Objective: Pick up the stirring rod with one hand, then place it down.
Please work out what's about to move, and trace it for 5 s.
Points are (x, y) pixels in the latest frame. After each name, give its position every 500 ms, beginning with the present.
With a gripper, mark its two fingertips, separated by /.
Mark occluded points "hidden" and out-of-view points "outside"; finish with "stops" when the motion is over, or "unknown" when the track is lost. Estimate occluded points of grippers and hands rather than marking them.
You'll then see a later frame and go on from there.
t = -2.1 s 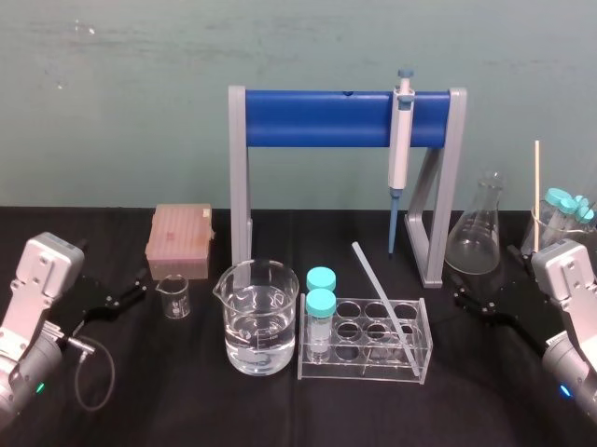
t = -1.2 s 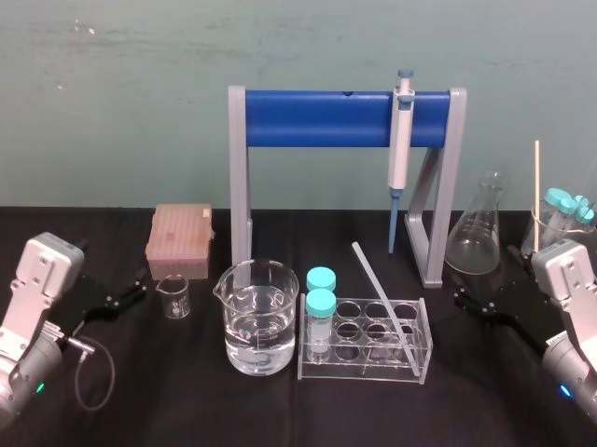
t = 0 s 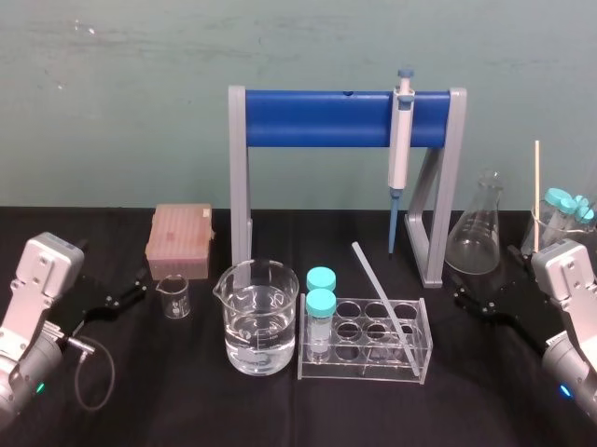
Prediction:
white stirring rod: (386, 309) (386, 309) (386, 309) (386, 309) (386, 309) (386, 309) (386, 310) (392, 281) (403, 232) (414, 198) (425, 218)
robot's right gripper: (453, 279)/(504, 253) (427, 258)/(477, 223) (365, 267)/(404, 224) (338, 289)/(370, 252) (334, 295)/(367, 260) (336, 292)/(364, 262) (345, 283)/(358, 270) (353, 279)/(356, 276) (365, 236)/(369, 233) (396, 150)/(400, 146) (413, 184)/(417, 181)

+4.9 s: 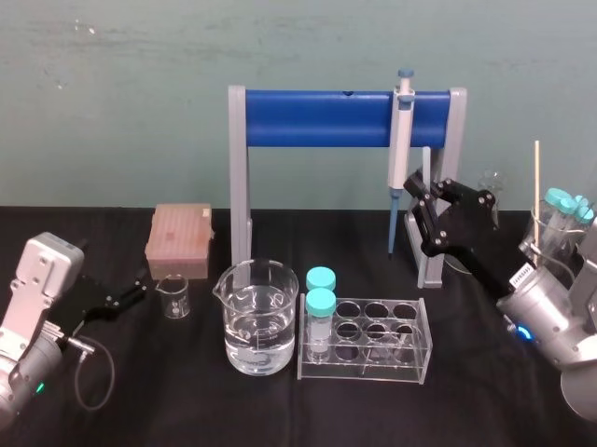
white stirring rod: (424, 217) (427, 221) (426, 220) (426, 220) (426, 220) (426, 220) (426, 220) (426, 221) (424, 227) (420, 240) (415, 256)
robot's right gripper: (409, 181)/(414, 177) (412, 183)/(416, 180) (411, 182)/(415, 179) (411, 182)/(415, 178) (411, 182)/(415, 178) (411, 182)/(415, 178) (411, 182)/(415, 178) (411, 182)/(415, 178) (409, 186)/(413, 183) (403, 210)/(407, 207) (396, 220)/(400, 217)

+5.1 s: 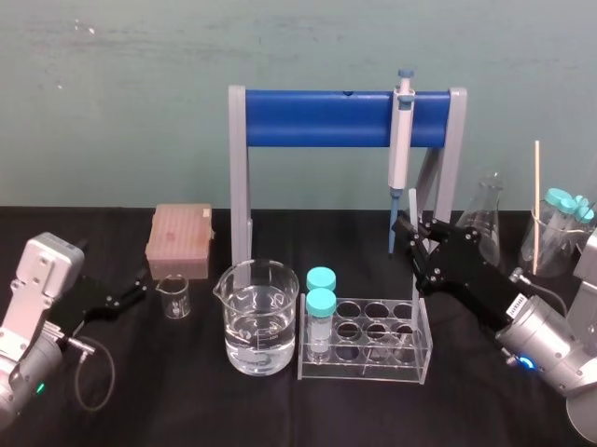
white stirring rod: (414, 259) (402, 276) (399, 291) (399, 292) (396, 297) (392, 304) stops
robot's right gripper: (395, 222)/(398, 218) (381, 241)/(385, 238) (378, 254)/(381, 251) (377, 256)/(380, 253) (378, 256)/(381, 253) (369, 259)/(384, 245) (361, 267)/(391, 237) (362, 265)/(397, 232) (446, 226)/(492, 213) (458, 294)/(503, 287) (459, 292)/(504, 284)

